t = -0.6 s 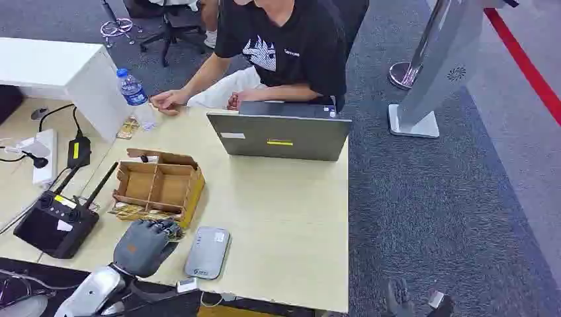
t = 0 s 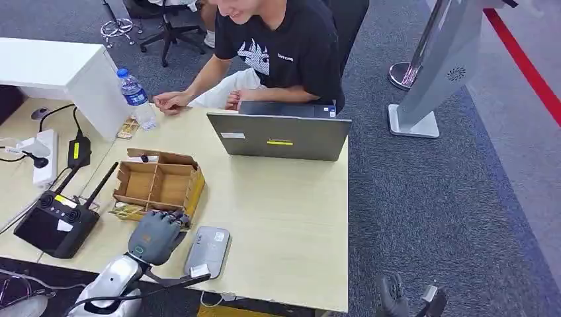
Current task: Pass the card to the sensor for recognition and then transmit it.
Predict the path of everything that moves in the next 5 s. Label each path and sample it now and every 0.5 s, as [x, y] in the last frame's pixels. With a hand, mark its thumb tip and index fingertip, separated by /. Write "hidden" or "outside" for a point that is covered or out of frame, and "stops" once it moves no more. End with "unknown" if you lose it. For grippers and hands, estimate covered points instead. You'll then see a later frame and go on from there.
yellow printed card: [178, 223] [187, 210] [195, 198] [189, 175] [160, 137] [131, 100] [160, 114] [190, 129] stops
yellow printed card: [146, 213] [146, 213] [146, 213] [146, 213] [146, 213] [146, 213] hidden hidden [146, 213] [146, 213] [157, 215]
left robot hand: [185, 230]/[187, 220] [193, 217]/[195, 208] [200, 204]/[203, 196] [193, 181]/[194, 174] [162, 142]/[160, 134] [131, 103]/[125, 95] [161, 158]/[161, 131] [191, 214]/[196, 167] [163, 255]/[176, 209] [155, 231]/[167, 187] [159, 220]/[163, 207]
right robot hand: [384, 278]/[396, 275] [381, 276]/[393, 272] [379, 274]/[390, 270] [376, 273]/[388, 268] stops
human hand on the left: [165, 108]/[155, 102] [170, 112]/[161, 112] [176, 117]/[167, 121] [172, 116]/[164, 122] [154, 106]/[145, 109] [137, 96]/[127, 96] [168, 109]/[156, 113] [199, 121]/[185, 130] stops

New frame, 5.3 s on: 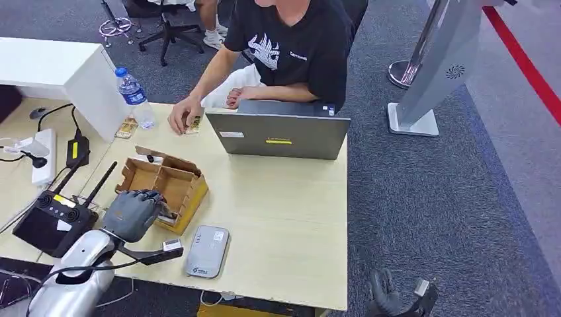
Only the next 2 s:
yellow printed card: [163, 208] [160, 185] [160, 125] [176, 120] [193, 114]
left robot hand: [161, 209]/[165, 202] [156, 182]/[160, 174] [153, 123]/[156, 116] [102, 161]/[97, 143] [51, 200]/[38, 171]
right robot hand: [375, 274]/[387, 270] [376, 275]/[387, 271] [369, 273]/[381, 269] [372, 288]/[384, 283] [375, 302]/[387, 298]
human hand on the left: [189, 123]/[183, 133] [165, 107]/[157, 118] [160, 128]/[156, 137] [174, 116]/[171, 129] [188, 105]/[187, 120]

